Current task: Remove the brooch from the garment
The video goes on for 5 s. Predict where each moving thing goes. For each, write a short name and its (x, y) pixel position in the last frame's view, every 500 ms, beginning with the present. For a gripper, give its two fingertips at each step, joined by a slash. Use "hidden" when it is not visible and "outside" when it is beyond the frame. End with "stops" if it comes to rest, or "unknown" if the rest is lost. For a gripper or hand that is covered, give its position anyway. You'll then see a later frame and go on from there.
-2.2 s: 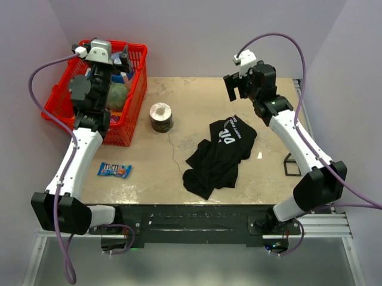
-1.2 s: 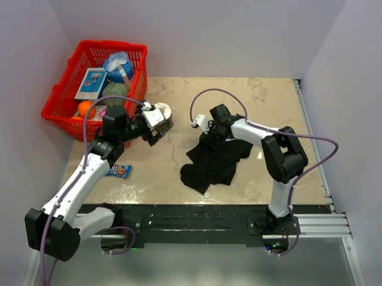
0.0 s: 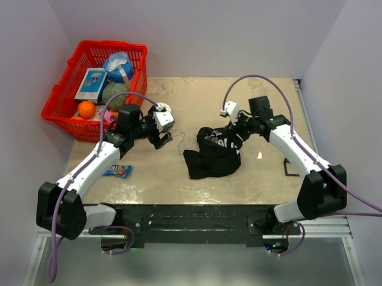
black printed T-shirt: (214, 154) (214, 154) (214, 154) (206, 149) (205, 140) (217, 127) (225, 125) (234, 122) (220, 98) (213, 87) (210, 116)
robot's left gripper: (165, 121)/(173, 138) (161, 120)/(170, 136) (151, 130)/(163, 146) (146, 134)/(159, 149) (159, 130)/(169, 145) (162, 127)/(171, 143) (190, 126)/(198, 138) (200, 125)/(207, 129) (190, 105)/(190, 105) (170, 53)/(170, 53) (184, 86)/(184, 86)
robot's right gripper: (228, 140)/(234, 129) (208, 149)/(210, 140) (198, 164)/(195, 153) (197, 158)/(197, 158) (204, 81)/(204, 81) (224, 85)/(224, 85) (255, 70)/(255, 70) (269, 74)/(269, 74) (286, 64)/(286, 64) (302, 56)/(302, 56) (271, 128)/(280, 121)

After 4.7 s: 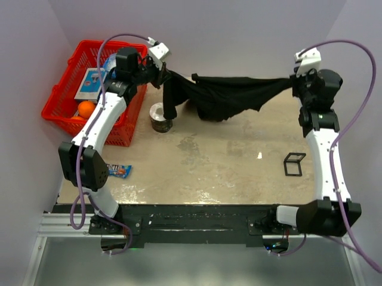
black printed T-shirt: (218, 95) (203, 135) (203, 135) (203, 135) (203, 135) (203, 135) (203, 135) (203, 135) (203, 135) (204, 133) (210, 100)
robot's left gripper: (173, 74)/(173, 74) (181, 117)/(181, 117) (176, 123)/(176, 123) (176, 125)/(176, 125) (176, 125)/(176, 125) (175, 124)/(175, 124) (175, 122)/(175, 122) (174, 122)/(174, 122) (174, 122)/(174, 122) (175, 120)/(175, 120) (174, 82)/(174, 82)
robot's right gripper: (298, 76)/(298, 76) (259, 129)/(267, 120) (213, 126)/(219, 121) (208, 125)/(214, 121) (187, 114)/(191, 107) (187, 114)/(189, 111) (200, 99)/(202, 96) (184, 119)/(188, 111) (188, 117)/(190, 113) (197, 107)/(197, 107) (267, 36)/(267, 36)

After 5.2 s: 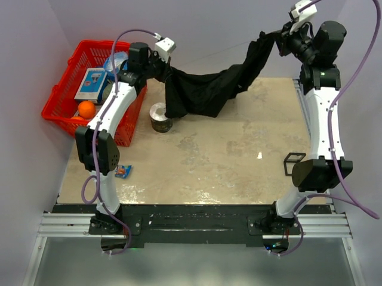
black printed T-shirt: (213, 87) (230, 91) (259, 118) (259, 119) (259, 119) (259, 117) (258, 115) (258, 116) (258, 117) (258, 118) (257, 113)
robot's left gripper: (172, 71)/(172, 71) (171, 67)/(173, 68) (180, 85)/(187, 91) (196, 133)/(198, 140) (212, 139)/(213, 146) (211, 140)/(211, 140) (188, 63)/(189, 65) (215, 130)/(218, 139) (216, 134)/(218, 141) (214, 135)/(217, 141) (215, 136)/(215, 136)
robot's right gripper: (275, 32)/(275, 32) (328, 28)/(328, 28) (319, 57)/(319, 57) (316, 61)/(316, 61) (313, 61)/(313, 61) (312, 60)/(312, 60) (320, 46)/(320, 46) (315, 51)/(315, 51) (312, 56)/(312, 56) stops

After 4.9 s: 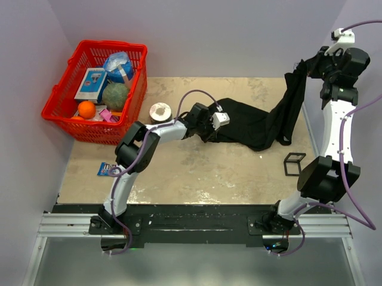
black printed T-shirt: (258, 119) (254, 97) (245, 106) (244, 123) (247, 126) (248, 127) (248, 127) (248, 127) (250, 123) (240, 101) (239, 95)
gold brooch: hidden (241, 112) (244, 122) (240, 144) (242, 144) (243, 144) (243, 144) (243, 144) (242, 145) hidden hidden
robot's left gripper: (216, 138)/(216, 138) (183, 68)/(183, 68) (173, 74)/(173, 74) (188, 105)/(190, 108) (190, 133)/(191, 145) (191, 156)/(190, 163) (193, 156)/(192, 161) (191, 153)/(190, 160) (191, 154)/(191, 154) (172, 65)/(172, 65) (149, 36)/(149, 36)
robot's right gripper: (309, 61)/(309, 61) (324, 33)/(324, 33) (331, 35)/(331, 35) (300, 79)/(300, 79) (299, 78)/(299, 78) (299, 78)/(299, 78) (299, 78)/(299, 78) (299, 78)/(299, 78) (299, 78)/(299, 78) (323, 40)/(323, 40) (344, 21)/(344, 21)

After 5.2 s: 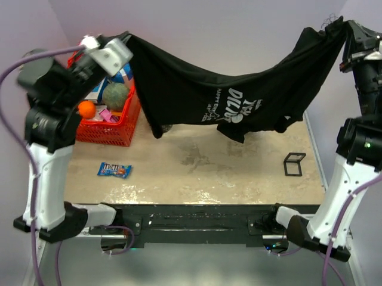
black printed T-shirt: (239, 93) (222, 125) (223, 160) (218, 164) (218, 161) (215, 148) stops
gold brooch: hidden hidden (240, 182) (232, 170) (232, 166) (226, 149) (222, 143) stops
dark wrapped roll with white top: (161, 117) hidden hidden hidden hidden hidden hidden (159, 89) stops
robot's left gripper: (129, 32)/(129, 32) (71, 35)/(71, 35) (138, 99)/(138, 99) (157, 119)/(157, 119) (166, 105)/(166, 105) (154, 90)/(154, 90) (171, 87)/(175, 96) (184, 129)/(189, 137) (174, 135)/(180, 140) (169, 142)/(174, 147) (164, 146)/(170, 151)
robot's right gripper: (354, 19)/(354, 19) (380, 7)/(380, 7) (297, 50)/(297, 50) (257, 84)/(257, 84) (245, 74)/(245, 74) (249, 69)/(249, 69) (246, 71)/(255, 67) (222, 122)/(227, 116) (220, 137)/(224, 130) (221, 146)/(224, 139) (219, 145)/(223, 138)

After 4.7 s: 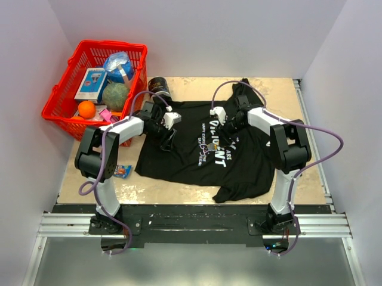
robot's left gripper: (166, 145)/(171, 150) (164, 146)/(170, 151) (168, 141)/(173, 146) (200, 133)/(203, 139) (208, 135)/(211, 141) (216, 138)/(219, 147) (221, 134)/(223, 142) (219, 135)/(219, 137) (220, 138)/(220, 139) (218, 148)/(218, 149) (216, 146)/(216, 147)
robot's right gripper: (220, 146)/(223, 139) (219, 145)/(223, 139) (221, 140)/(221, 140) (219, 142)/(219, 142) (219, 144)/(219, 143) (223, 140)/(223, 140) (219, 135)/(219, 135) (219, 134)/(219, 134) (222, 132)/(224, 135) (225, 133)/(228, 133) (222, 146)/(225, 143)

